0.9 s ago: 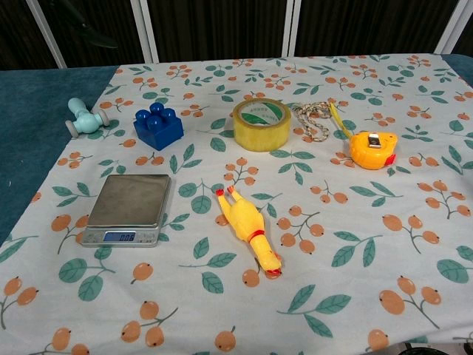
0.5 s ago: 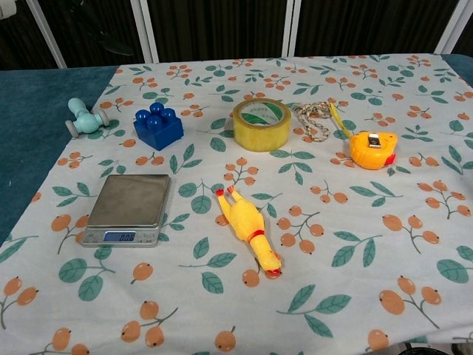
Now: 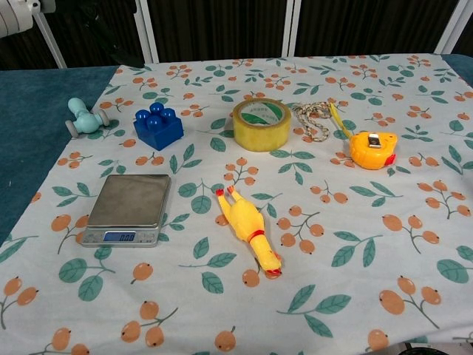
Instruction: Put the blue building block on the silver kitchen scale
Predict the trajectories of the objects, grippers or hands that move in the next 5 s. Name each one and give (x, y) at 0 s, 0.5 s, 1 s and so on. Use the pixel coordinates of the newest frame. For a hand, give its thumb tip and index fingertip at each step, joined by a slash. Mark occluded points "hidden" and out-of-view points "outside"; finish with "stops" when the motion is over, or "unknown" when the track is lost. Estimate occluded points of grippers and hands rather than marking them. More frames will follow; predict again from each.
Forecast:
black and silver robot hand: (142, 65)/(138, 9) (67, 74)/(107, 26) (15, 178)/(65, 124) (3, 262)/(64, 203) (18, 276)/(83, 221) (19, 288)/(86, 234) (18, 291)/(85, 238) (20, 289)/(86, 237) (23, 288)/(89, 235) (24, 290)/(90, 236) (25, 292)/(91, 238)

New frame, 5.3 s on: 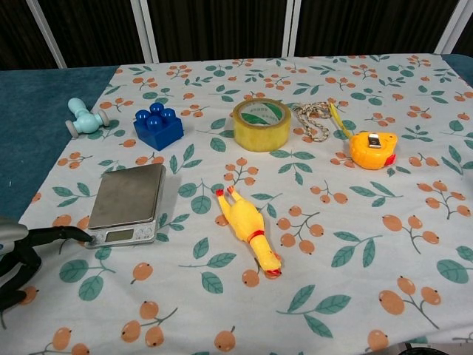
blue building block: (158, 127) (158, 127) (158, 127) (158, 127) (158, 127) (155, 128) (146, 119) (120, 115) (108, 159) (117, 185) (120, 189)
black and silver robot hand: (25, 294)/(92, 240) (21, 268)/(84, 209) (60, 202)/(106, 118) (112, 127)/(136, 74) (141, 133)/(167, 75) (149, 151)/(174, 105) (145, 135)/(165, 105) (116, 134)/(144, 99) (100, 179)/(139, 142) (107, 205)/(153, 161) (98, 174)/(149, 118)

